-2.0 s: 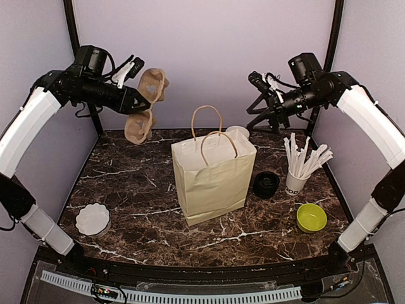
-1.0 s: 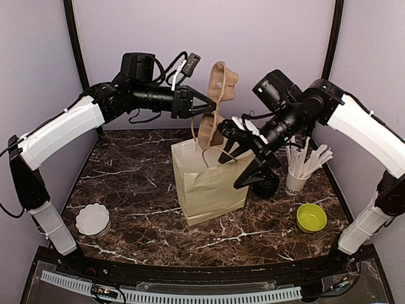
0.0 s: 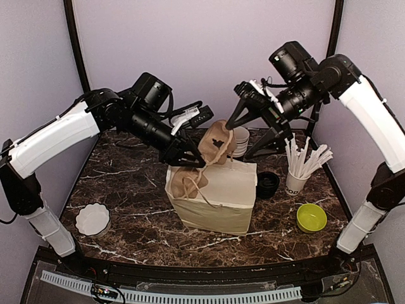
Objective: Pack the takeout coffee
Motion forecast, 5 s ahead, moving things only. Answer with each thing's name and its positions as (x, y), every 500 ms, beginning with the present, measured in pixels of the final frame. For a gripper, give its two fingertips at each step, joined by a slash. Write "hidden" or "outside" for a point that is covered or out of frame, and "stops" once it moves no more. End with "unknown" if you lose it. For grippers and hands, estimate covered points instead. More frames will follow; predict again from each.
brown pulp cup carrier: (204, 160) (206, 162) (208, 165) (209, 171) (207, 178) (203, 182) (196, 188) (188, 194) (179, 201) (177, 208) (176, 215)
cream paper bag with handles: (213, 196) (213, 196) (213, 197) (211, 196) (206, 194) (203, 196) (196, 203) (187, 209) (179, 213) (176, 216) (174, 217)
robot's left gripper: (201, 160)/(203, 165) (211, 150)/(213, 156) (215, 155)/(216, 162) (207, 172)/(208, 179) (203, 183)/(205, 189) (204, 188)/(206, 195) (195, 188)/(198, 194) (186, 188)/(189, 195) (179, 201)/(183, 208) (175, 212)/(179, 218) (175, 222)/(179, 229)
robot's right gripper: (245, 158)/(227, 129) (264, 152)/(254, 128) (261, 158)/(253, 136) (260, 161)/(254, 140) (260, 163)/(254, 141) (254, 181)/(249, 164) (238, 205)/(233, 189) (240, 208)/(231, 191) (245, 205)/(234, 187) stops

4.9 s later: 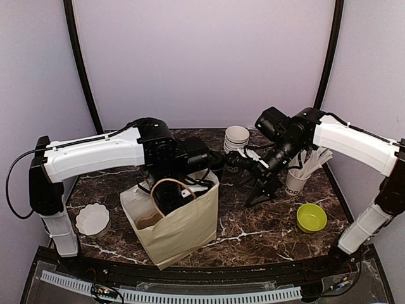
brown pulp cup carrier: (176, 213) (177, 218) hidden hidden hidden hidden hidden (190, 218) (193, 226) (190, 224) hidden
cream paper bag with handles: (173, 217) (175, 217) (184, 212) (185, 207) (185, 205) (185, 205) (188, 200) (193, 207) (200, 229) (201, 223) (186, 199)
robot's left gripper: (174, 219)/(178, 225) (174, 221)/(180, 231) (183, 204)/(194, 220) (194, 169)/(205, 186) (159, 106)/(175, 121) (153, 152)/(168, 162) (179, 139)/(179, 140) (194, 180)/(194, 181) (196, 231)/(196, 232) (207, 211)/(208, 211) (178, 154)/(179, 154)
robot's right gripper: (246, 206)/(236, 187) (245, 207)/(235, 189) (245, 206)/(235, 189) (246, 191)/(235, 174) (249, 190)/(239, 174) (251, 184)/(242, 168) (253, 166)/(246, 154) (254, 162)/(248, 151) (256, 167)/(249, 156) (251, 158)/(247, 148) (244, 139)/(249, 129)

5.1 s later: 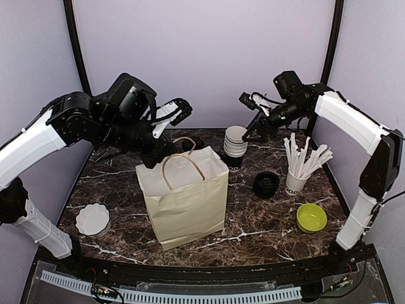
robot's left gripper: (175, 150)/(175, 150) (161, 135)/(162, 135) (174, 137)/(175, 138) (162, 137)/(163, 138) (156, 130)/(164, 141) (152, 124)/(167, 144) stops
robot's right gripper: (244, 139)/(249, 129) (244, 136)/(250, 127) (241, 142)/(247, 132) (220, 151)/(226, 136) (209, 155)/(218, 138) (208, 165)/(217, 150) (210, 165)/(218, 151) (211, 166)/(218, 154) stops

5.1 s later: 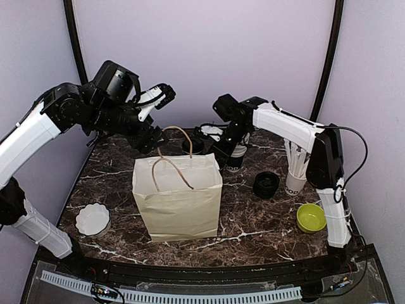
robot's left gripper: (152, 122)/(167, 141) (152, 122)/(167, 141) (153, 120)/(169, 139) (153, 120)/(170, 140) (157, 123)/(173, 143) (159, 125)/(174, 145) stops
robot's right gripper: (211, 164)/(217, 155) (222, 162)/(227, 153) (209, 157)/(217, 142) (210, 166)/(217, 152) (209, 162)/(217, 148) (209, 164)/(217, 151) (210, 163)/(215, 155) (216, 160)/(220, 150) (210, 164)/(217, 150) (210, 165)/(217, 154) (208, 157)/(216, 144)

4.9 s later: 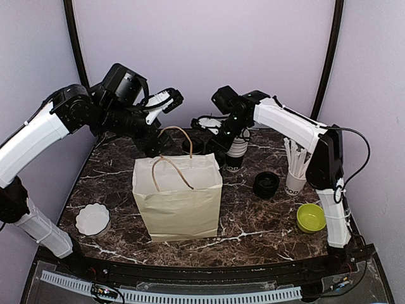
black lidded coffee cup: (213, 166) (213, 166) (213, 166) (213, 165) (212, 164) (211, 164) (213, 165) (221, 173) (235, 189) (244, 208) (249, 215)
robot's left gripper: (159, 126)/(174, 146) (159, 126)/(174, 146) (159, 126)/(174, 146) (158, 126)/(173, 147) (156, 122)/(171, 142) (158, 123)/(173, 143) (158, 126)/(173, 147) (158, 126)/(173, 146) (162, 119)/(177, 139) (165, 115)/(181, 135) (164, 117)/(179, 136)
robot's right gripper: (208, 158)/(216, 144) (209, 163)/(217, 149) (210, 163)/(215, 154) (210, 165)/(217, 153) (207, 161)/(215, 147) (204, 166)/(213, 152) (205, 165)/(212, 153) (215, 168)/(222, 156) (240, 191)/(244, 176) (250, 209)/(246, 192) (256, 214)/(246, 190)

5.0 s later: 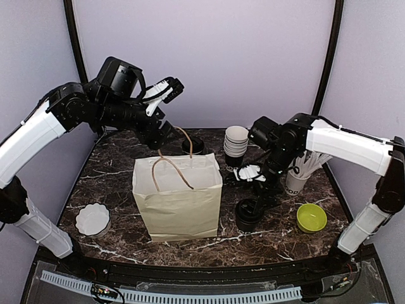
black lidded coffee cup: (249, 215) (249, 215) (247, 215) (247, 215) (247, 215) (248, 216) (248, 216) (249, 217) (250, 217) (250, 212) (246, 167)
robot's left gripper: (163, 116)/(179, 136) (147, 106)/(169, 124) (145, 104)/(167, 121) (164, 115)/(180, 133) (165, 115)/(181, 133) (165, 116)/(181, 133) (164, 115)/(180, 133) (164, 116)/(180, 133) (164, 116)/(180, 133) (162, 113)/(178, 130) (140, 107)/(158, 121)
robot's right gripper: (256, 213)/(246, 189) (248, 201)/(241, 178) (257, 221)/(246, 199) (255, 217)/(246, 194) (255, 217)/(246, 198) (256, 223)/(245, 200) (258, 225)/(246, 200) (255, 221)/(245, 199) (258, 223)/(249, 203) (257, 218)/(248, 199) (256, 168)/(251, 147)

